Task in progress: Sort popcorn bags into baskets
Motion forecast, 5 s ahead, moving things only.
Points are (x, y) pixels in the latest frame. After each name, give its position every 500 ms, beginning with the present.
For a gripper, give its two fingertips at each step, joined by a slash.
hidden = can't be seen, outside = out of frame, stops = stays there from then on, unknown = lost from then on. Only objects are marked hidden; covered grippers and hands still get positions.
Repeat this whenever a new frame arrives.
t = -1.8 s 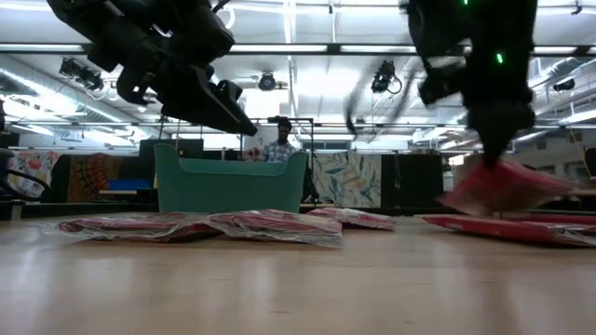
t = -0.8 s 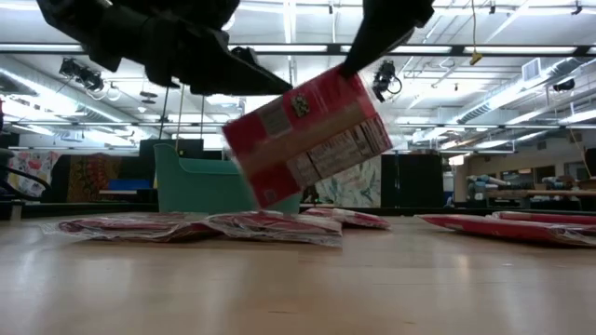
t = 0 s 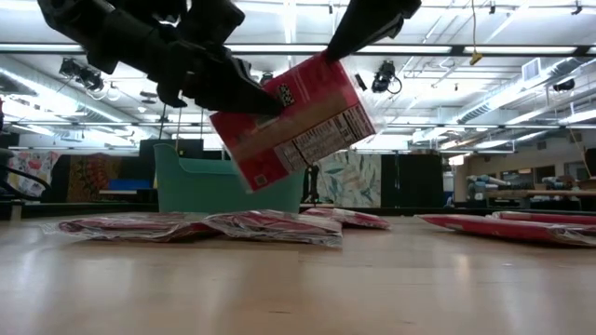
red popcorn bag: (293, 122) (263, 109) (245, 137) hidden hidden hidden hidden hidden hidden hidden hidden
red popcorn bag: (140, 227) (140, 227) (140, 227) (140, 227) (140, 227) (140, 227) (140, 227) (104, 228) (74, 227) (65, 226) (64, 222)
robot's left gripper: (285, 109)/(284, 109) (263, 89)/(263, 91) (245, 130)/(245, 132) (247, 147)/(248, 158) (277, 121)/(271, 125) (286, 169)/(281, 174) (263, 192)/(252, 196) (167, 226)/(130, 233) (110, 201)/(69, 204) (21, 202)/outside (50, 213)/outside
robot's right gripper: (329, 59)/(329, 60) (368, 37)/(372, 42) (385, 54)/(388, 57) (381, 53)/(385, 56) (384, 73)/(387, 75) (409, 158)/(412, 159) (417, 163)/(421, 163) (393, 146)/(397, 146) (372, 136)/(375, 136) (360, 130)/(363, 131) (355, 125)/(358, 127)

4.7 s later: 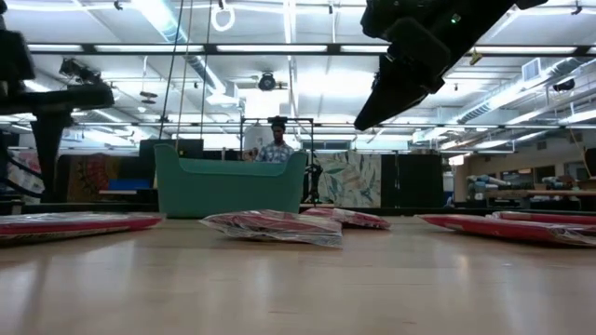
red popcorn bag: (65, 226) (63, 219) (108, 226) (107, 226) (106, 226) (114, 226) (112, 200) (192, 146) hidden hidden hidden
robot's left gripper: (45, 198)/outside (68, 218)/(6, 234) (120, 214)/(105, 215) (106, 194)/(71, 202) (99, 203)/(31, 230) (89, 221)/(52, 239) (82, 196)/(76, 199) (197, 96)/(196, 97) (233, 136)/(233, 137) (228, 158)/(227, 165) (258, 136)/(247, 138)
robot's right gripper: (357, 127)/(359, 128) (355, 126)/(358, 127) (351, 122)/(354, 124) (351, 122)/(354, 124) (349, 119)/(352, 122) (349, 119)/(351, 122) (349, 119)/(351, 122) (349, 119)/(352, 122) (348, 118)/(351, 121) (346, 116)/(349, 119) (352, 130)/(355, 133)

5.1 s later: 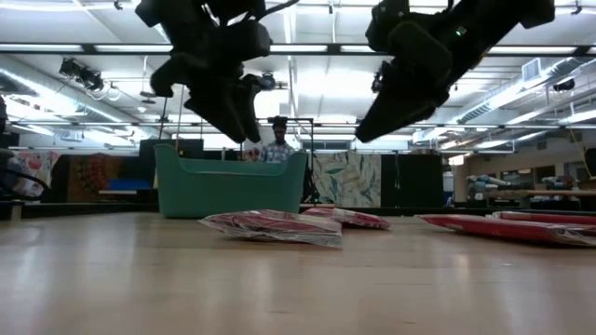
red popcorn bag: (276, 227) (276, 227) (276, 227) (277, 223) (260, 169) (251, 133) (233, 140) (219, 168) stops
red popcorn bag: (344, 219) (344, 219) (344, 219) (351, 219) (335, 211) (328, 213) (327, 217) (327, 217) (326, 217) (320, 216) (314, 216)
robot's left gripper: (257, 142)/(244, 144) (258, 182)/(231, 194) (269, 214)/(241, 229) (266, 221)/(251, 229) (234, 184)/(231, 186) (223, 112)/(222, 113) (210, 137)/(210, 138) (211, 154)/(213, 157) (267, 136)/(259, 139) (302, 188)/(298, 195) (271, 229)/(264, 235)
robot's right gripper: (357, 138)/(361, 140) (357, 155)/(360, 159) (358, 187)/(363, 190) (361, 172)/(366, 178) (363, 172)/(368, 177) (356, 173)/(361, 176) (348, 166)/(353, 170) (342, 165)/(348, 168) (343, 165)/(348, 168) (348, 171)/(353, 173) (350, 172)/(354, 174)

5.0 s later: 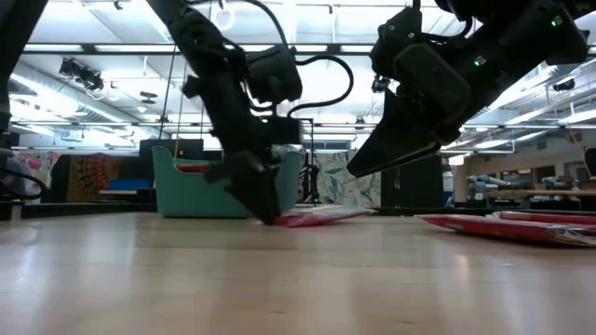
red popcorn bag: (314, 216) (240, 221) (221, 224) (237, 225) (254, 226) (253, 226) (253, 226) (251, 177) (248, 128) (232, 127) (220, 156)
robot's left gripper: (271, 229)/(264, 235) (180, 192)/(152, 189) (182, 189)/(163, 195) (155, 230)/(137, 224) (187, 218)/(162, 211) (236, 197)/(212, 213) (261, 209)/(237, 228) (255, 217)/(242, 227) (221, 174)/(220, 174) (215, 116)/(215, 116) (204, 154)/(205, 155)
robot's right gripper: (350, 172)/(354, 174) (351, 172)/(355, 175) (343, 160)/(347, 164) (319, 153)/(323, 157) (302, 214)/(306, 209) (307, 213)/(314, 208) (322, 227)/(328, 222) (315, 231)/(320, 226) (354, 151)/(358, 150) (357, 126)/(362, 126) (353, 131)/(358, 131)

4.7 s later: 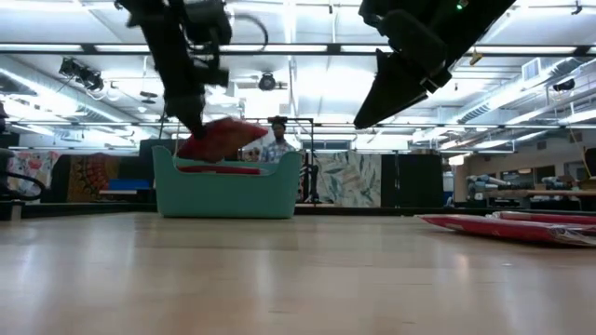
red popcorn bag: (222, 140) (219, 166) stops
red popcorn bag: (520, 230) (520, 230) (520, 230) (419, 238) (399, 238) (399, 238) (396, 236) (325, 208) (284, 178) (243, 148) (221, 157)
robot's left gripper: (202, 138)/(202, 138) (210, 143)/(212, 147) (236, 112)/(230, 104) (215, 121)/(194, 113) (255, 169)/(226, 178) (312, 201)/(283, 220) (322, 233)/(302, 248) (267, 198)/(266, 198) (244, 107)/(244, 107) (225, 129)/(225, 129) (215, 141)/(216, 145)
robot's right gripper: (357, 127)/(362, 126) (374, 150)/(376, 150) (506, 200)/(506, 195) (417, 199)/(418, 201) (426, 171)/(424, 175) (472, 166)/(466, 168) (462, 144)/(459, 150) (462, 129)/(461, 137) (447, 134)/(447, 139) (432, 132)/(432, 137) (429, 155)/(430, 157)

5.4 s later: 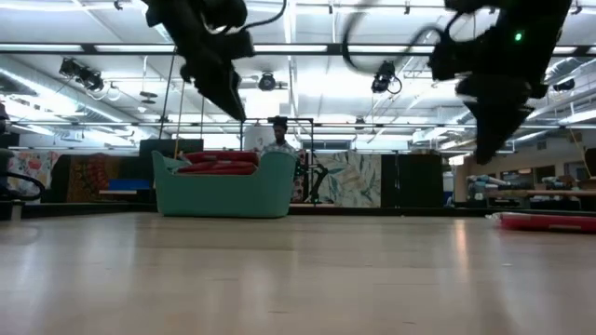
red popcorn bag: (553, 221) (553, 221) (499, 225) (475, 227) (421, 228) (331, 229) (295, 230) (295, 230) (279, 203) (252, 150) (242, 116)
robot's left gripper: (244, 122)/(241, 122) (200, 120)/(189, 111) (189, 109)/(172, 98) (205, 108)/(184, 100) (241, 133)/(220, 133) (246, 128)/(224, 126) (279, 159)/(260, 167) (308, 208)/(295, 230) (274, 229)/(268, 238) (230, 102)/(228, 103) (232, 100)/(231, 101)
robot's right gripper: (477, 163)/(481, 159) (543, 193)/(546, 186) (475, 221)/(478, 219) (430, 180)/(431, 181) (522, 217)/(523, 213) (415, 190)/(416, 194) (459, 208)/(462, 207) (459, 206)/(462, 205) (456, 205)/(459, 204) (452, 202)/(455, 201) (441, 197)/(444, 197)

